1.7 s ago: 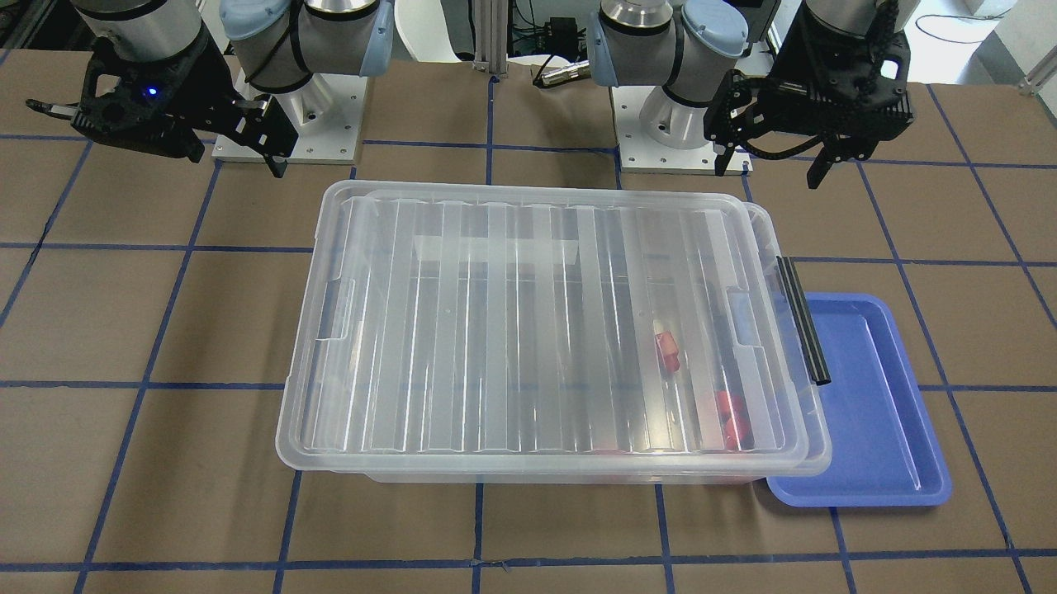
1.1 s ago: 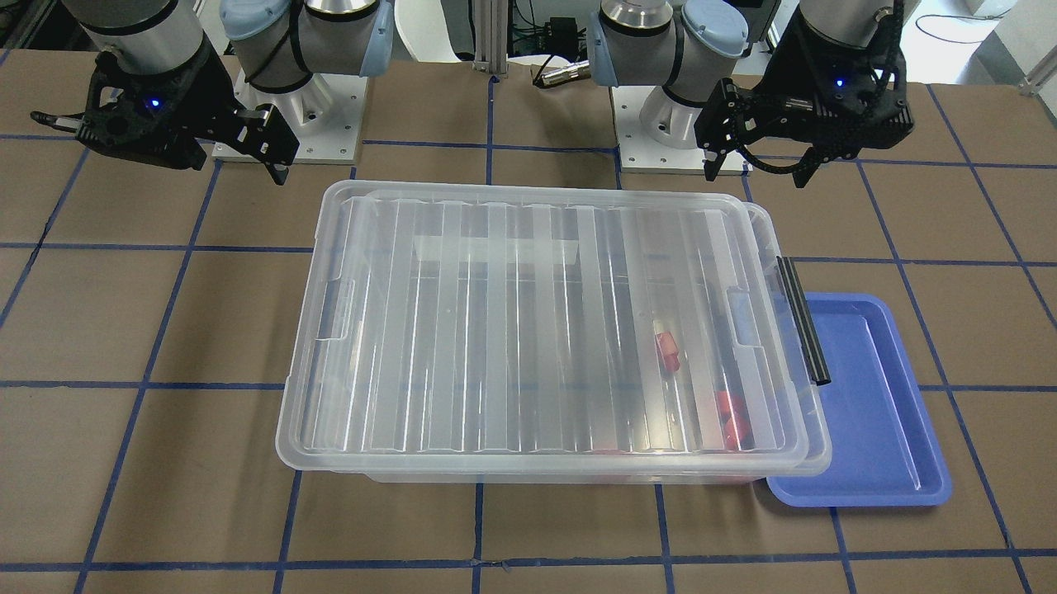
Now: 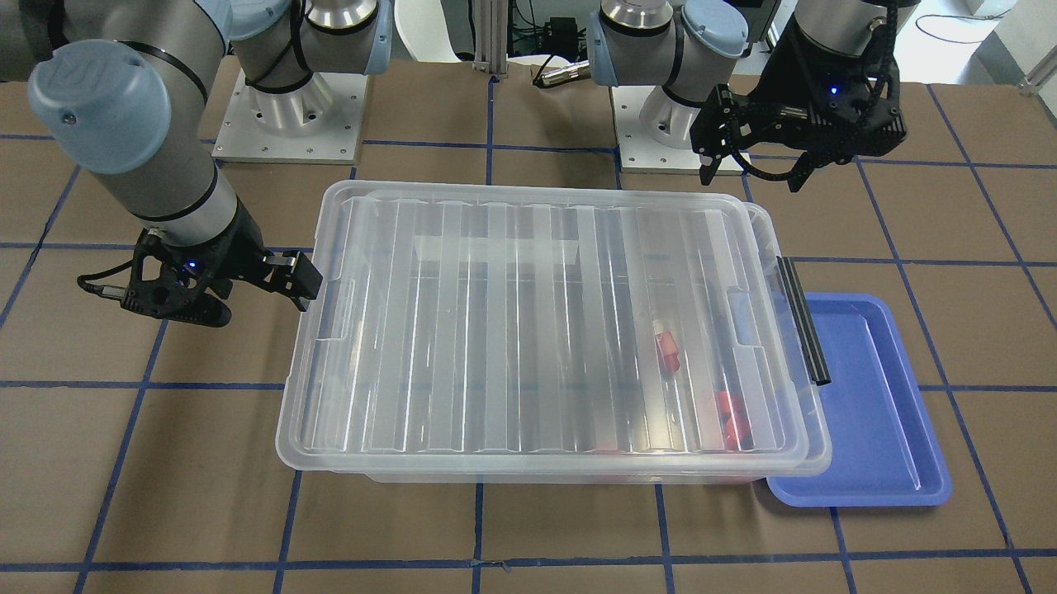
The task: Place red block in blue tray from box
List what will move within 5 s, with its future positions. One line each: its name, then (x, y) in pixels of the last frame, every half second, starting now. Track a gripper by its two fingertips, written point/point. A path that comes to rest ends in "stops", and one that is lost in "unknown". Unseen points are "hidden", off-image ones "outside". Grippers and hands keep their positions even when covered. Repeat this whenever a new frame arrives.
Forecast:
clear plastic box lid: (538, 320) (538, 320) (538, 320) (538, 320) (536, 320) (514, 320) (493, 320) (462, 319) (430, 318) (418, 318) (399, 317)
robot's right gripper: (301, 301)/(229, 289) (315, 305)/(244, 296) (320, 310)/(249, 301) (325, 313)/(256, 305) (324, 319)/(255, 311) (308, 321)/(237, 316) (273, 325)/(201, 319) (231, 327)/(157, 321) (200, 327)/(122, 322) (187, 326)/(108, 322) (166, 324)/(85, 321)

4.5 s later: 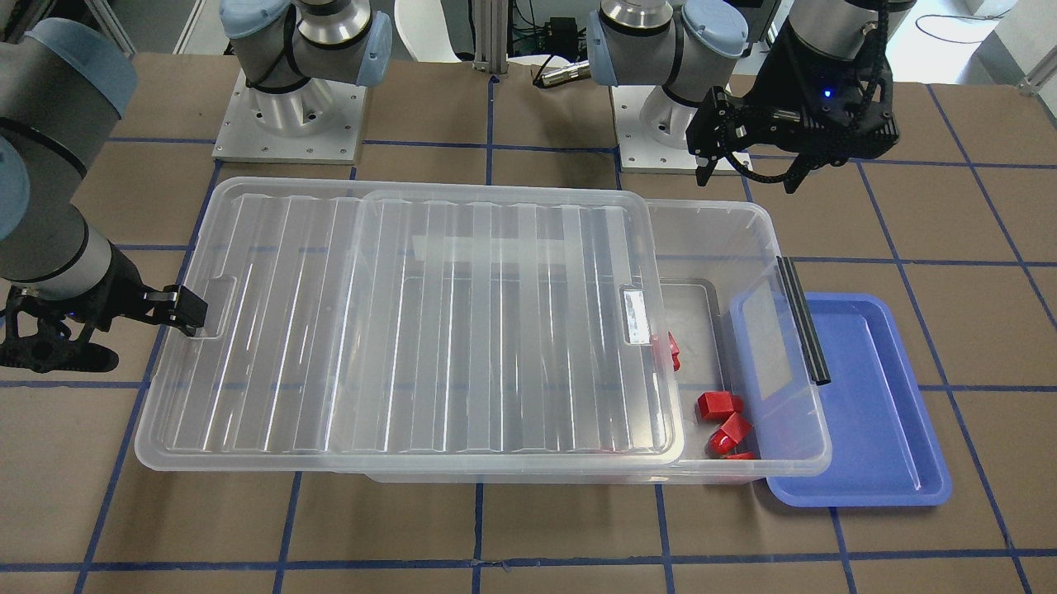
clear plastic box lid: (420, 318) (400, 317) (386, 317) (379, 316) stops
robot's left gripper: (782, 188)/(703, 181) (780, 188)/(700, 181) (773, 185)/(693, 176) (767, 229)/(691, 221) (738, 269)/(671, 263) (724, 286)/(661, 280) (714, 299)/(653, 294) (707, 310)/(648, 304) (716, 316)/(658, 313) (708, 318)/(653, 320) (703, 325)/(650, 330)
robot's right gripper: (188, 326)/(109, 322) (168, 324)/(87, 321) (153, 324)/(71, 322) (144, 323)/(62, 321) (141, 322)/(58, 320) (140, 320)/(57, 318) (121, 305)/(31, 303) (130, 238)/(36, 235) (161, 216)/(69, 213) stops

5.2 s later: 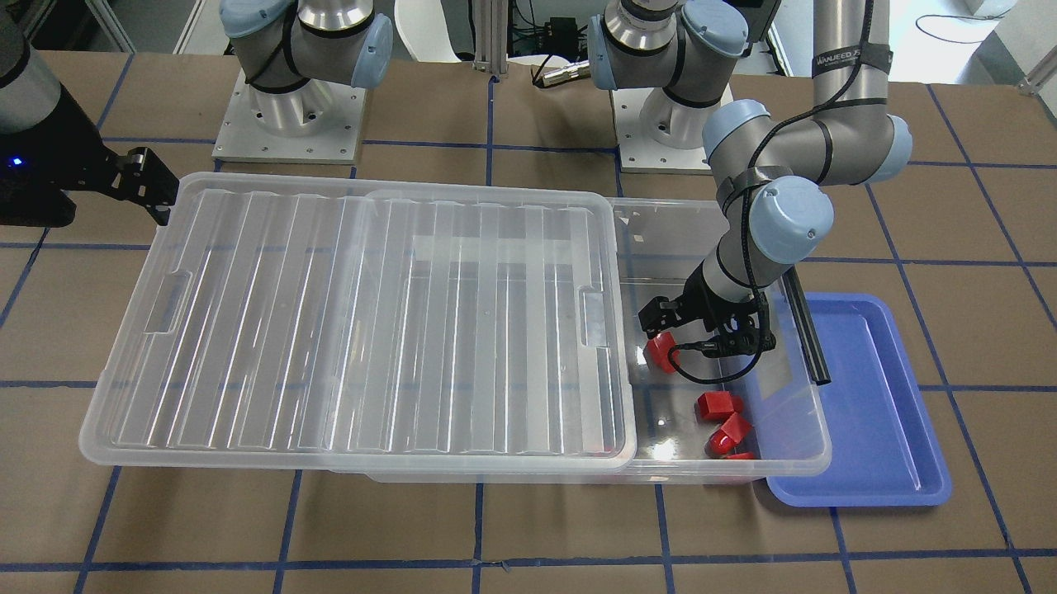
red block: (664, 351) (664, 351) (665, 351) (680, 344) (714, 337) (781, 330) (847, 323) (843, 359) (837, 375) (832, 379) (827, 381)
robot's left gripper: (702, 328)/(649, 334) (693, 338)/(643, 344) (681, 345)/(645, 349) (675, 347)/(655, 350) (700, 312)/(678, 315) (761, 275)/(737, 277) (852, 303)/(829, 300) (845, 359)/(825, 353) (838, 370)/(819, 364) (865, 365)/(822, 357) (876, 314)/(809, 305)
robot's right gripper: (161, 218)/(72, 215) (156, 217)/(67, 213) (154, 219)/(65, 214) (154, 221)/(65, 215) (155, 220)/(67, 214) (157, 220)/(69, 215) (154, 225)/(66, 220) (105, 249)/(19, 244) (90, 278)/(4, 277) (109, 287)/(29, 287) (119, 290)/(41, 290)

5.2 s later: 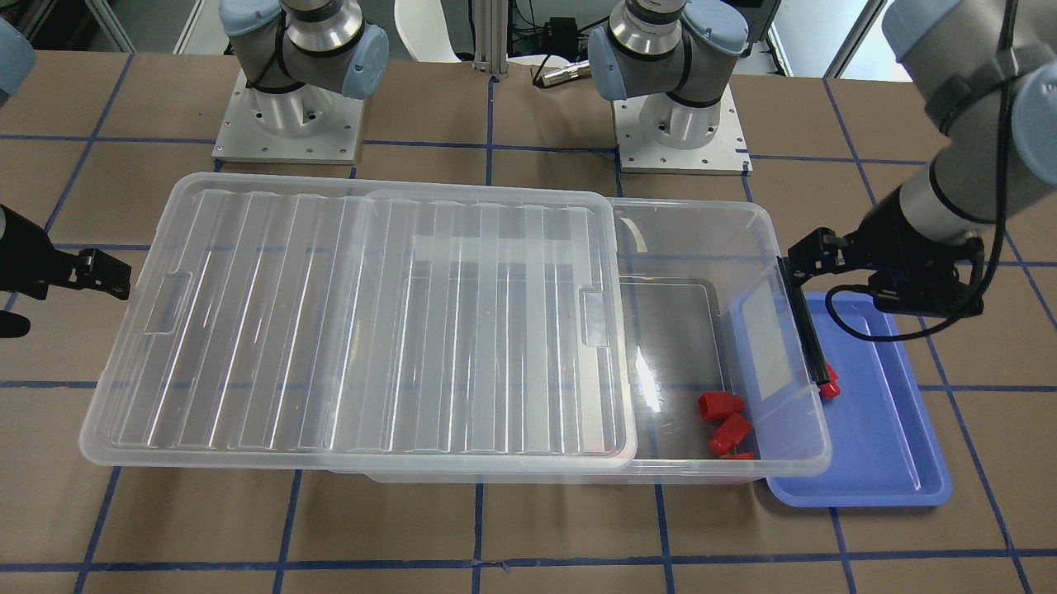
clear plastic box lid: (373, 315) (389, 316) (405, 317) (420, 318) (454, 319) (490, 320) (515, 320) (527, 320) (539, 320) stops
robot's left gripper: (862, 286)/(791, 280) (810, 197)/(726, 192) (798, 200)/(714, 191) (797, 207)/(712, 197) (803, 212)/(718, 203) (806, 212)/(721, 205) (806, 213)/(721, 205) (803, 209)/(719, 203) (780, 198)/(696, 190) (773, 194)/(688, 183) (788, 203)/(703, 194)
robot's right gripper: (121, 290)/(43, 290) (127, 292)/(50, 288) (142, 296)/(67, 292) (173, 300)/(98, 294) (207, 303)/(133, 294) (247, 305)/(176, 291) (277, 307)/(208, 291) (296, 310)/(228, 293) (294, 313)/(224, 297) (272, 295)/(195, 277) (286, 211)/(207, 199)

